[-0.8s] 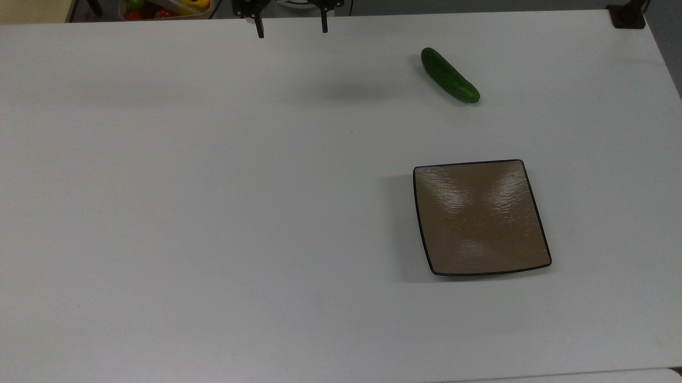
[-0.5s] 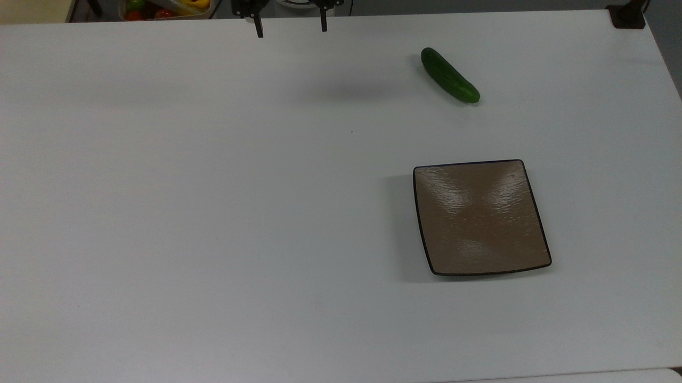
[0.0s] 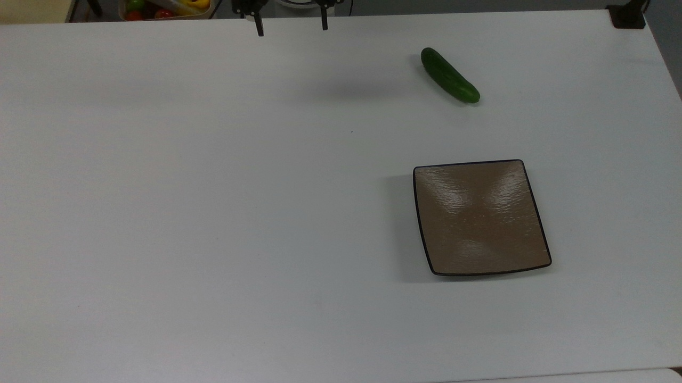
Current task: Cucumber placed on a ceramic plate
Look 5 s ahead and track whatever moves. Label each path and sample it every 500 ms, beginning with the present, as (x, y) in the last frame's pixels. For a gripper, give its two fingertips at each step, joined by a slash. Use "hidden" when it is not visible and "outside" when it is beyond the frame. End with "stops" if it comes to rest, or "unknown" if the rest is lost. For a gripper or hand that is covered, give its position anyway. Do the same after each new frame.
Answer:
gripper: (263, 36)/(321, 30) (284, 27)/(340, 18) (315, 17)/(368, 4) (386, 2)/outside outside (444, 30)/(479, 8) (439, 52)/(474, 34) (432, 76)/(466, 60) (431, 83)/(459, 70) (437, 82)/(452, 75) (436, 81)/(452, 75)

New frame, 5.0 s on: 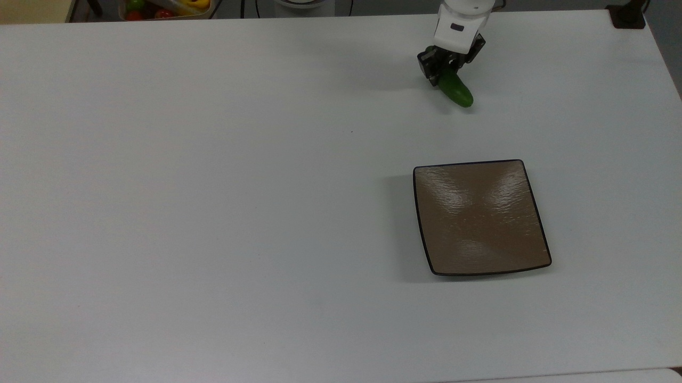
green cucumber: (449, 79) (432, 66) (409, 69) (412, 97) (452, 150) (478, 193) (481, 220) (477, 230) stops
gripper: (437, 81)/(452, 75) (417, 64)/(436, 60) (382, 66)/(403, 63) (396, 93)/(418, 89) (442, 158)/(464, 153) (471, 200)/(492, 194) (470, 225)/(495, 218) (464, 222)/(515, 208) (425, 157)/(483, 146) (325, 49)/(385, 49) outside/(332, 3)

